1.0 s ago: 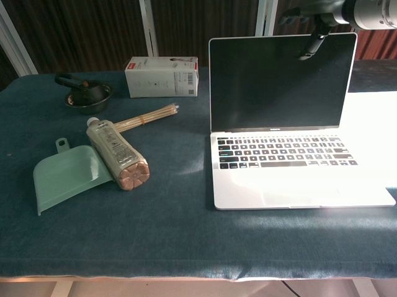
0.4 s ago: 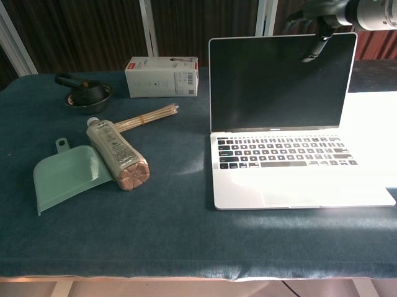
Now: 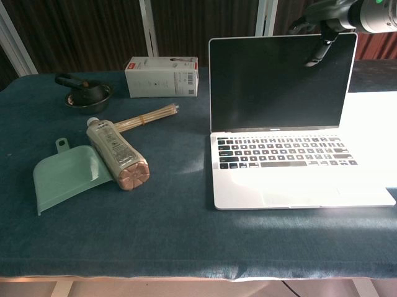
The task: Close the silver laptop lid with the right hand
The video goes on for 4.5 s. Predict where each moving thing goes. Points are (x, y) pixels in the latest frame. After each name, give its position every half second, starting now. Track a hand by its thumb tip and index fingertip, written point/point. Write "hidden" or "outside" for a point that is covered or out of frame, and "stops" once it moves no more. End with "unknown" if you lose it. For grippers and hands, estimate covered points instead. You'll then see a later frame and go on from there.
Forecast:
silver laptop: (286, 126) (287, 124) (288, 123) (292, 128) (295, 141) (297, 160) (299, 171) (300, 171) (294, 172) (294, 172)
robot hand: (306, 65)/(289, 32) (308, 66)/(290, 32) (314, 67)/(295, 32) (327, 81)/(302, 44) (346, 114)/(305, 73) (360, 146)/(308, 106) (370, 179)/(312, 140) (368, 205)/(311, 167) (363, 212)/(310, 173) (373, 180)/(322, 135)

